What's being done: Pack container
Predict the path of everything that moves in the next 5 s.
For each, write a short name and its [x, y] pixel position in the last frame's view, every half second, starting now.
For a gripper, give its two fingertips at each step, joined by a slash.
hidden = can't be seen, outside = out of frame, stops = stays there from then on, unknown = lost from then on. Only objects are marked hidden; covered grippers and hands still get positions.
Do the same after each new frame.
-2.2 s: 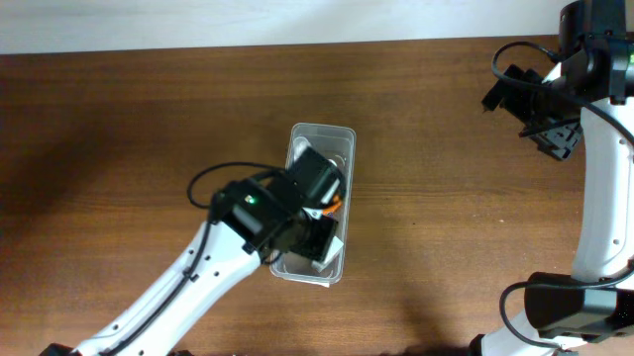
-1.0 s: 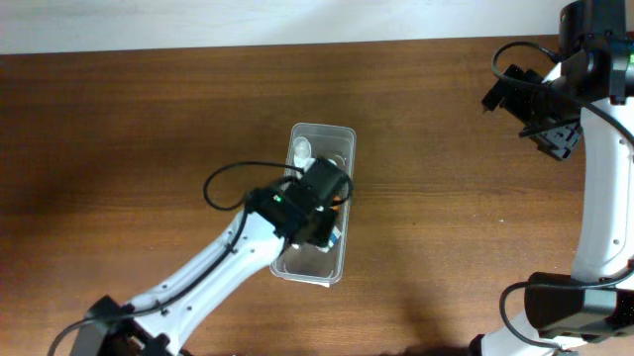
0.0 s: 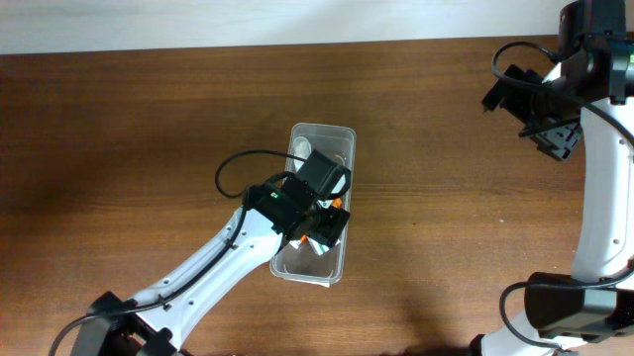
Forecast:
white Panadol box: [314, 228] [321, 237] [331, 246] stops
robot's left gripper: [305, 207]/[337, 224] [300, 213]/[332, 229] [314, 218]/[343, 234] [279, 204]/[317, 217] [116, 198]/[187, 187] [104, 212]/[176, 198] stops
robot's right gripper: [488, 107]/[533, 142] [488, 107]/[533, 142] [488, 107]/[533, 142] [488, 107]/[533, 142] [488, 107]/[533, 142] [488, 107]/[533, 142] [489, 105]/[535, 140] [551, 80]/[616, 113] [484, 182]/[545, 191] [453, 235]/[504, 239] [448, 241]/[497, 244]

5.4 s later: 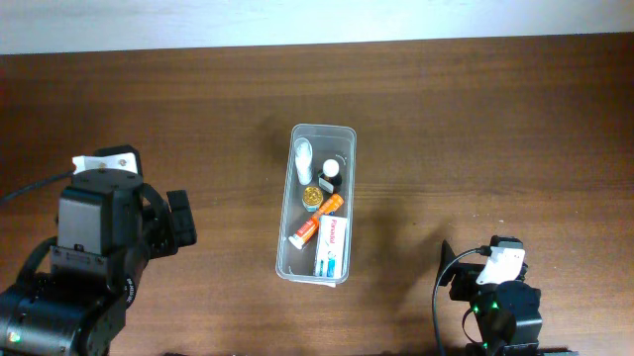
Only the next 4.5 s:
robot's left gripper: [106, 213]/[177, 199] [106, 213]/[177, 199] [106, 216]/[178, 202] [116, 224]/[175, 202] [133, 267]/[184, 245] [144, 275]/[192, 254] stops

